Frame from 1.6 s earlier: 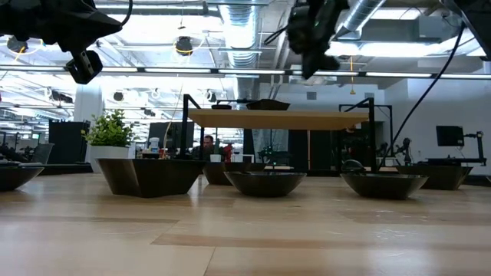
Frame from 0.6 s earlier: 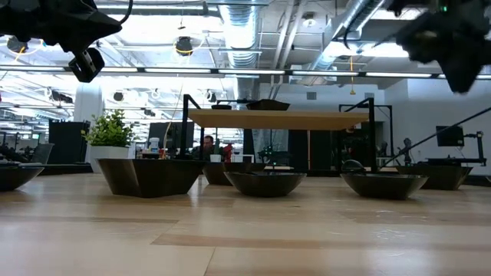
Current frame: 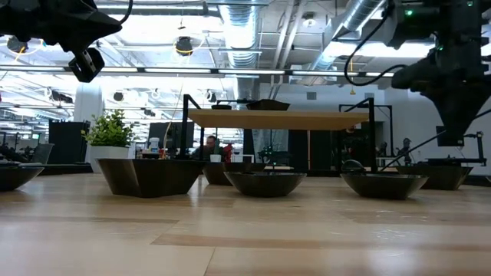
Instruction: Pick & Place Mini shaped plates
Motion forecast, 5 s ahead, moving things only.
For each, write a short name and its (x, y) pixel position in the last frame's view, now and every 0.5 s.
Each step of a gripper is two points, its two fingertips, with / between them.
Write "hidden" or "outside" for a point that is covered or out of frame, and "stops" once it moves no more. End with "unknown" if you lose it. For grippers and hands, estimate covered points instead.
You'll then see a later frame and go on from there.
robot's right gripper: (448, 135)/(455, 135) (450, 142)/(462, 142) (463, 149)/(478, 151) (454, 156)/(469, 157) (448, 168)/(462, 171) (462, 158)/(478, 160) (441, 155)/(455, 158) (444, 152)/(457, 154) (445, 151)/(459, 153) (441, 153)/(454, 154) (438, 155)/(451, 156)

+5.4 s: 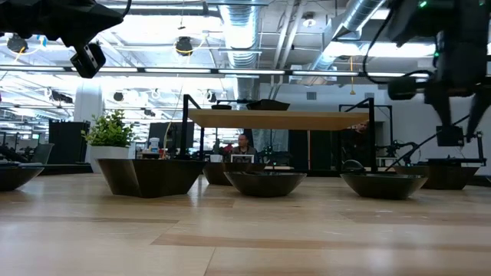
black angular bowl: (437, 177) (437, 177) (437, 177) (437, 177) (441, 177) (446, 177) (448, 177) (448, 177) (443, 177) (440, 177) (437, 177)
robot's left gripper: (121, 21)/(121, 19) (124, 17)/(124, 15) (125, 13)/(124, 11) (125, 6)/(125, 4) (126, 2)/outside (126, 1)/outside outside outside outside stops
robot's right gripper: (449, 143)/(464, 144) (443, 153)/(458, 154) (445, 160)/(460, 161) (447, 166)/(461, 166) (439, 170)/(453, 171) (439, 166)/(454, 167) (442, 154)/(457, 155) (473, 154)/(489, 153) (465, 172)/(481, 172) (466, 173)/(481, 172) (468, 172)/(469, 172)

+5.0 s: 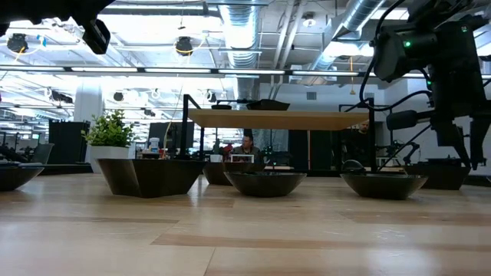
black angular bowl: (437, 177) (431, 174) (447, 163) (435, 163) (401, 122) (359, 93) (314, 79) (269, 65) (268, 66) (267, 68) (268, 71)
robot's right gripper: (468, 172)/(469, 172) (461, 164)/(461, 164) (463, 140)/(463, 140) (451, 142)/(451, 142) (438, 110)/(438, 110) (369, 52)/(369, 52) (301, 47)/(301, 47) (274, 65)/(274, 65) (278, 58)/(278, 58) (277, 65)/(277, 65) (275, 70)/(275, 70)

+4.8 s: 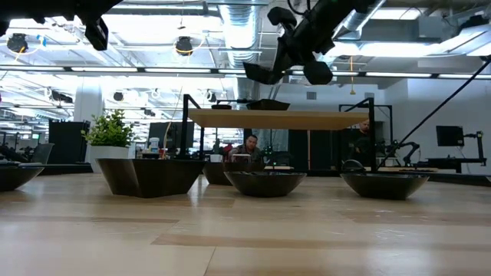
black angular bowl: (263, 74) (275, 67) (283, 68) (275, 84) (265, 90) (267, 94) (266, 98) (266, 98) (265, 98) (264, 102) (265, 103)
robot's right gripper: (274, 71)/(274, 71) (285, 59)/(285, 59) (304, 64)/(304, 64) (287, 78)/(287, 78) (284, 86)/(284, 86) (285, 89)/(285, 89) (284, 93)/(284, 93) (284, 92)/(284, 92) (282, 92)/(282, 92) (281, 92)/(285, 94) (297, 59)/(302, 65)

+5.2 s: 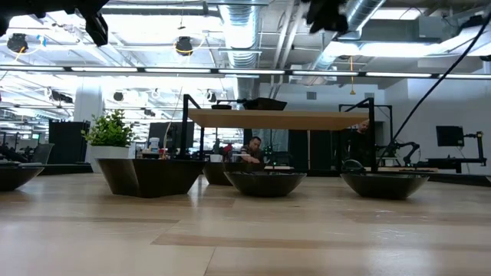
robot's left gripper: outside outside outside (149, 14)/(149, 12) (133, 78)/(133, 77) (133, 122)/(133, 122) (118, 138)/(125, 133) (114, 142)/(124, 137) (116, 142)/(125, 137) (119, 141)/(129, 136) (111, 164)/(122, 161)
robot's right gripper: (307, 27)/(310, 34) (341, 5)/(342, 16) outside/(355, 6) outside outside/(370, 6) outside/(370, 6) outside/(369, 14) (374, 6)/(368, 21) outside outside/(405, 9) outside/(405, 11)

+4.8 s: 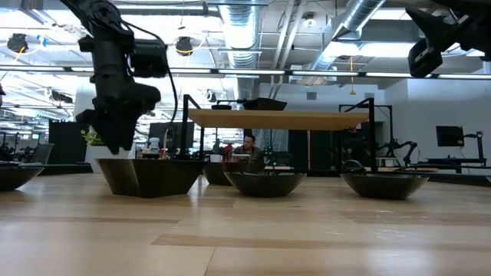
black square mini plate: hidden hidden hidden hidden hidden (209, 47) (229, 48) (249, 49) (262, 64) (262, 87) (261, 87)
robot's left gripper: (115, 155)/(126, 151) (114, 164)/(124, 162) (119, 164)/(123, 163) (123, 160)/(123, 160) (143, 96)/(144, 96) (210, 47)/(210, 47) (250, 34)/(250, 34) (249, 25)/(249, 25) (253, 68)/(253, 68) (249, 83)/(249, 83) (250, 85)/(250, 85)

